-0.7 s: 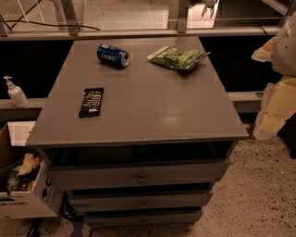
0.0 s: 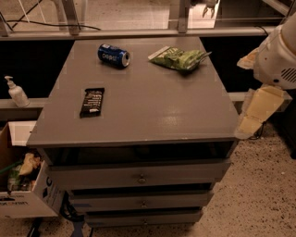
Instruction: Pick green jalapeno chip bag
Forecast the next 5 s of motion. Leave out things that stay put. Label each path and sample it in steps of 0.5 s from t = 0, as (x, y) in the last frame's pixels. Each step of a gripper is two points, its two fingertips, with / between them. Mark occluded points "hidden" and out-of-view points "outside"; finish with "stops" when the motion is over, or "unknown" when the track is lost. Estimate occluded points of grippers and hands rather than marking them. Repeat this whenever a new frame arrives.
green jalapeno chip bag: (178, 59) (178, 59) (178, 59) (178, 59) (178, 59) (178, 59) (178, 59) (177, 58) (176, 56) (174, 54) (173, 53)
robot gripper with yellow fingers: (242, 135)/(239, 64) (213, 120)/(223, 60) (196, 100)/(216, 48) (191, 88)/(217, 44) (186, 83)/(215, 43) (182, 79)/(211, 43) (179, 76)/(208, 41) (177, 72)/(206, 37) (178, 70)/(204, 38) (182, 67)/(201, 42) (188, 57)/(193, 49)

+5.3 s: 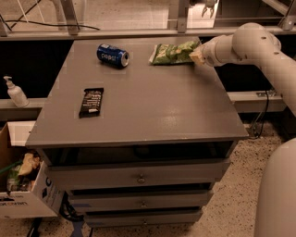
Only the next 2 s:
green jalapeno chip bag: (175, 54) (176, 55) (178, 54) (175, 48) (173, 40)
robot gripper with yellow fingers: (191, 56)/(194, 50) (192, 51)/(194, 47) (192, 44)/(195, 39) (191, 36)/(193, 31) (191, 27)/(193, 23)

